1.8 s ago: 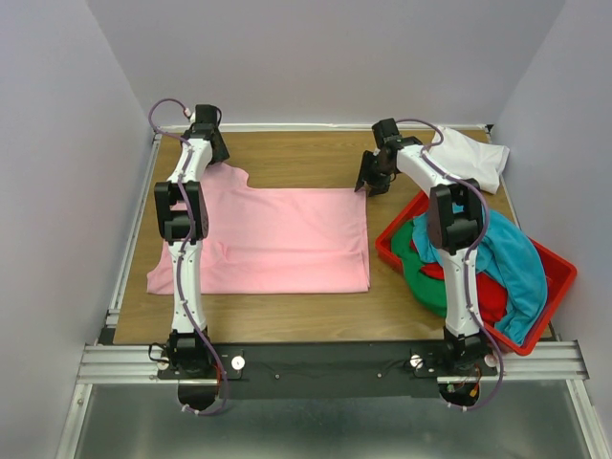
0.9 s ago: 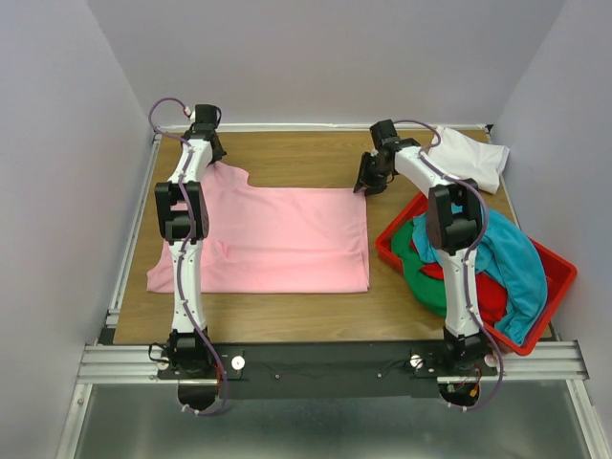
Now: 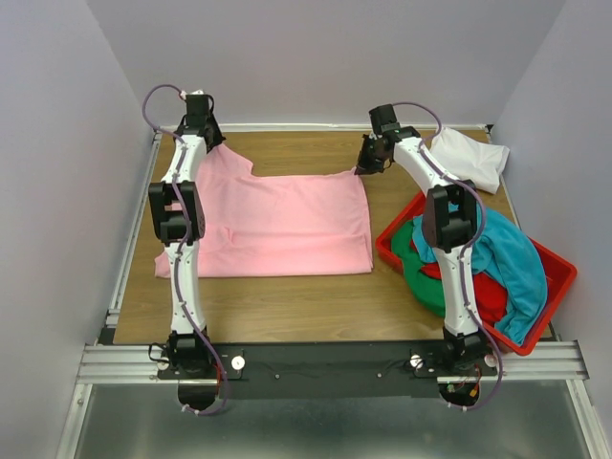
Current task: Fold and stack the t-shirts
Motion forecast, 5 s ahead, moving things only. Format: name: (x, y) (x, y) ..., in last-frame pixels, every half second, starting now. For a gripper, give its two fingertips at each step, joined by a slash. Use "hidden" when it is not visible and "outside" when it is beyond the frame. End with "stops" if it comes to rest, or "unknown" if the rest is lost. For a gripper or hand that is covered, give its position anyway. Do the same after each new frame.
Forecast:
pink t-shirt: (268, 220) (266, 212) (267, 220) (266, 228) (265, 233) stops
robot's left gripper: (214, 141)/(214, 141) (208, 126)/(208, 126) (203, 159)/(203, 159) (190, 172)/(190, 172) (185, 181)/(185, 181) (177, 206)/(193, 202) (184, 200)/(206, 193) (206, 199)/(227, 193) (215, 206)/(235, 200) (216, 223)/(236, 217) (220, 228)/(227, 226)
robot's right gripper: (356, 174)/(356, 174) (358, 176)/(358, 176) (360, 188)/(360, 188) (356, 199)/(356, 199) (360, 210)/(360, 210) (359, 219)/(360, 219) (353, 213)/(364, 214) (345, 210)/(355, 211) (349, 229)/(360, 229) (347, 231)/(358, 232) (347, 234)/(358, 235)

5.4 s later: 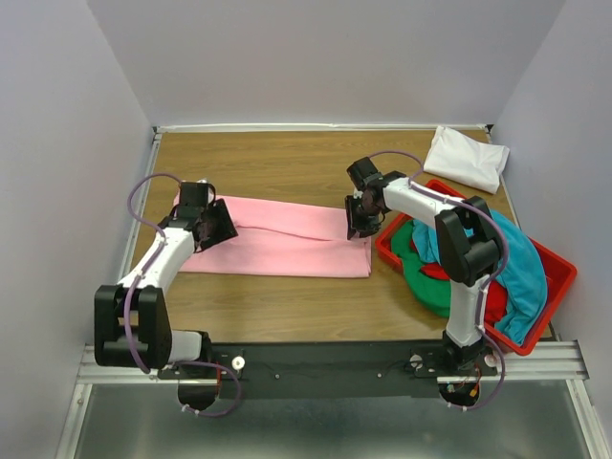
pink t-shirt: (266, 238) (266, 238) (266, 238) (266, 238) (266, 238) (266, 238) (266, 238) (266, 238) (267, 231) (272, 220) (274, 218)
robot's left gripper: (221, 240)/(237, 233) (212, 211)/(230, 203) (213, 233)/(232, 225) (211, 238)/(231, 229) (203, 216)/(223, 207) (204, 237)/(223, 229) (202, 240)/(222, 230) (203, 241)/(223, 230) (207, 235)/(226, 224) (209, 209)/(228, 201) (207, 194)/(227, 187)
robot's right gripper: (349, 238)/(359, 238) (348, 237)/(359, 237) (348, 235)/(358, 235) (348, 235)/(358, 235) (348, 236)/(359, 236) (348, 236)/(359, 236) (348, 235)/(358, 235) (341, 228)/(352, 227) (348, 244)/(358, 244) (342, 249)/(353, 248) (338, 244)/(350, 243)

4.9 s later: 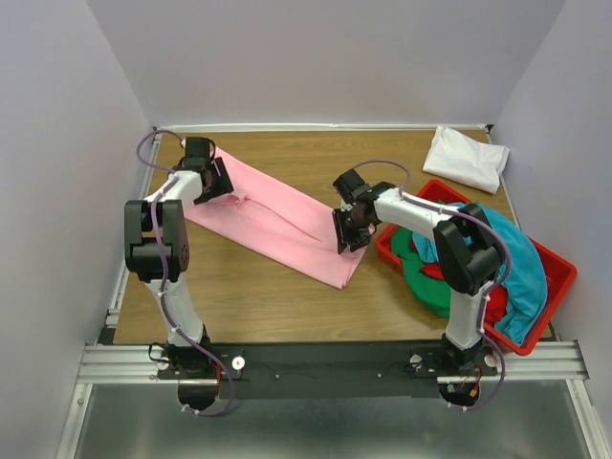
robot's left gripper: (208, 199)/(228, 191) (215, 207)/(235, 199) (221, 207)/(241, 199) (235, 191)/(255, 186) (243, 181)/(262, 179) (252, 179)/(272, 179) (257, 172)/(278, 173) (242, 143)/(267, 142) (227, 226)/(252, 219) (228, 258)/(252, 250) (235, 270)/(259, 262)
robot's right gripper: (339, 251)/(350, 250) (337, 238)/(349, 236) (339, 253)/(350, 251) (326, 267)/(338, 265) (310, 278)/(322, 276) (294, 288)/(306, 285) (289, 289)/(303, 285) (302, 264)/(323, 261) (337, 283)/(359, 281) (323, 280)/(343, 279) (324, 285)/(337, 284)

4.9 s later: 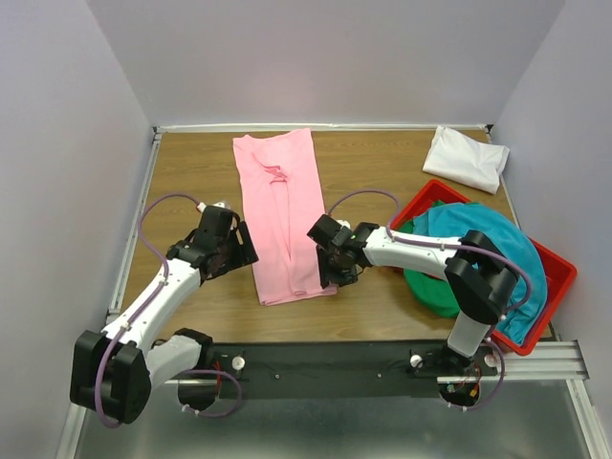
pink t-shirt: (285, 216) (285, 217) (285, 217) (286, 218) (287, 217) (287, 216) (285, 211) (284, 203) (284, 195) (283, 190) (283, 184)
robot's left gripper: (233, 265)/(257, 257) (246, 282)/(268, 276) (257, 293)/(273, 289) (264, 302)/(273, 298) (269, 302)/(273, 300) (271, 300)/(271, 300) (275, 279)/(275, 279) (266, 257)/(266, 257) (257, 233)/(257, 233) (253, 212)/(253, 212) (249, 199)/(249, 199)
robot's right gripper: (323, 285)/(339, 284) (330, 288)/(335, 287) (336, 289)/(336, 289) (340, 287)/(340, 287) (340, 287)/(340, 287) (340, 285)/(340, 285) (334, 270)/(334, 270) (328, 241)/(328, 241) (324, 216)/(324, 216) (319, 195)/(319, 195) (315, 180)/(315, 180)

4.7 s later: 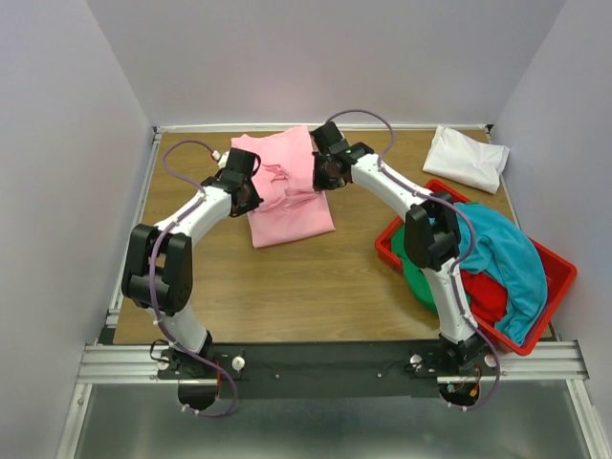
pink t-shirt: (283, 187) (282, 182) (281, 177) (281, 175) (281, 175) (281, 175) (281, 175) (281, 175) (281, 176) (292, 193) (302, 220)
robot's left gripper: (253, 206)/(253, 206) (249, 197)/(249, 197) (243, 186)/(252, 181) (228, 182)/(251, 169) (236, 228)/(258, 218) (237, 233)/(256, 225) (240, 234)/(256, 227) (247, 231)/(254, 228) (254, 227)/(254, 227) (257, 215)/(257, 215) (265, 248)/(265, 248)
robot's right gripper: (317, 189)/(317, 189) (314, 180)/(314, 180) (305, 167)/(313, 169) (305, 169)/(328, 173) (321, 207)/(341, 210) (321, 214)/(338, 216) (318, 214)/(332, 216) (321, 216)/(327, 216) (324, 216)/(324, 216) (337, 213)/(337, 213) (345, 238)/(345, 238)

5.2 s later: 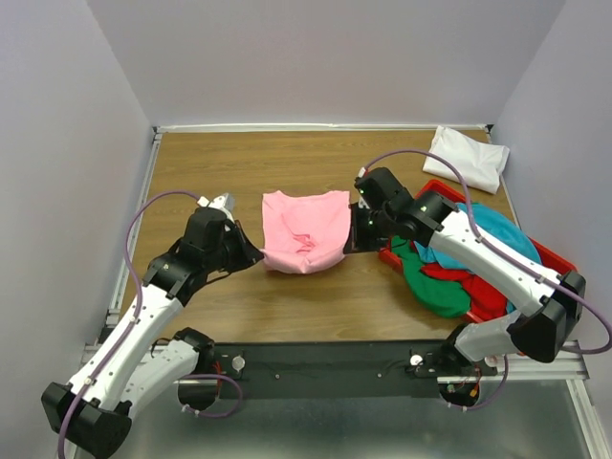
pink t-shirt: (305, 231) (309, 241) (313, 239) (314, 237) (313, 234) (313, 225) (313, 225) (313, 225) (313, 225) (316, 225) (318, 223)
robot's left gripper: (263, 255)/(263, 255) (260, 268)/(260, 268) (268, 252)/(268, 252) (274, 240)/(274, 240) (260, 220)/(260, 220) (248, 189)/(270, 179) (252, 222)/(274, 213) (260, 232)/(281, 225) (267, 236)/(279, 232) (278, 232)/(282, 231) (283, 230)/(286, 229)
robot's right gripper: (346, 249)/(346, 249) (359, 257)/(359, 257) (357, 232)/(357, 232) (355, 215)/(355, 215) (346, 190)/(346, 190) (326, 171)/(355, 175) (337, 201)/(366, 204) (336, 204)/(363, 206) (343, 208)/(367, 210) (336, 208)/(355, 210) (335, 210)/(343, 211)

